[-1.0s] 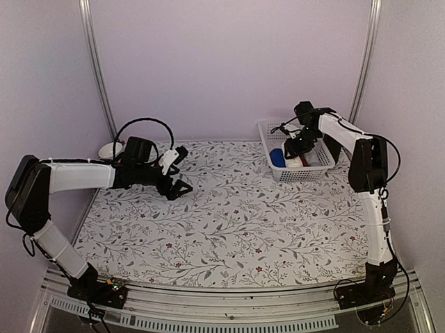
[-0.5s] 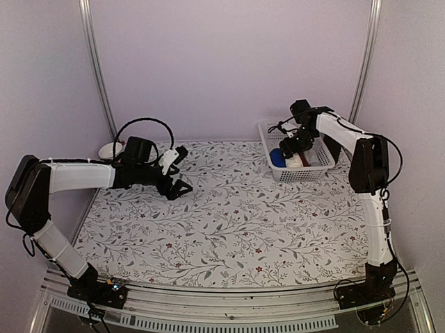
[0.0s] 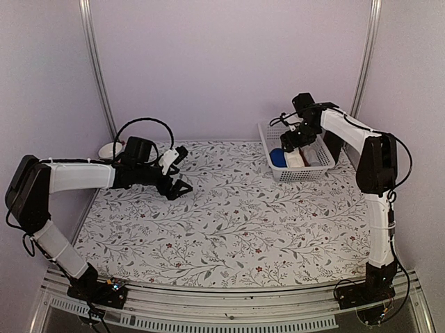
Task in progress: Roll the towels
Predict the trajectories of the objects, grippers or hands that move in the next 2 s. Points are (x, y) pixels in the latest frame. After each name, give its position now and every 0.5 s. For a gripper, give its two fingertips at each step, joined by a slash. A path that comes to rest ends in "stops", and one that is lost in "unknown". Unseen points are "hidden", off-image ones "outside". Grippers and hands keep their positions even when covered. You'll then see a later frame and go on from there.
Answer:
robot's left gripper: (179, 172)/(192, 189) (179, 172)/(192, 189) (179, 172)/(192, 190) (173, 167)/(186, 184) (126, 151)/(144, 163)
robot's right gripper: (283, 149)/(298, 143) (280, 149)/(294, 143) (278, 153)/(292, 148) (279, 141)/(299, 133) (295, 159)/(317, 152)

